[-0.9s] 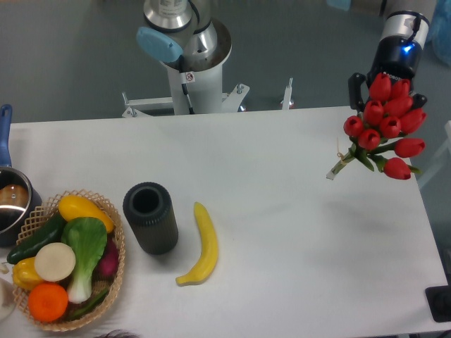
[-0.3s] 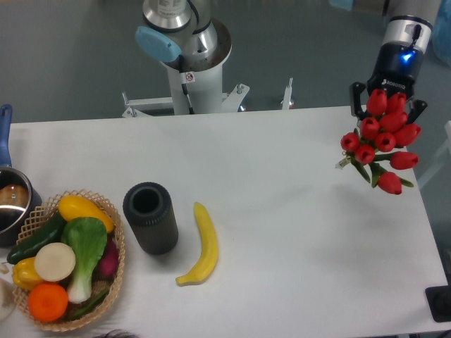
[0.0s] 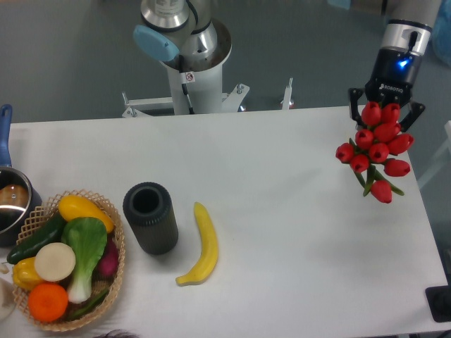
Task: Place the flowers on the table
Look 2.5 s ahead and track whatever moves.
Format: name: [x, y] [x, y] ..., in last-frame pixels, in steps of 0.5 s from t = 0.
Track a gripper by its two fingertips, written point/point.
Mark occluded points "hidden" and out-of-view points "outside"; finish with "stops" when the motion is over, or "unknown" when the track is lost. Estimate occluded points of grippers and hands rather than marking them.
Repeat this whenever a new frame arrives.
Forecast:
red tulip bouquet: [376, 148] [362, 165] [325, 200] [307, 222] [288, 235] [277, 235]
black two-finger gripper: [371, 140]/[383, 142] [363, 148]/[373, 150] [331, 179]/[341, 182] [314, 200]/[324, 203] [300, 209]/[318, 218] [295, 206]/[323, 220]

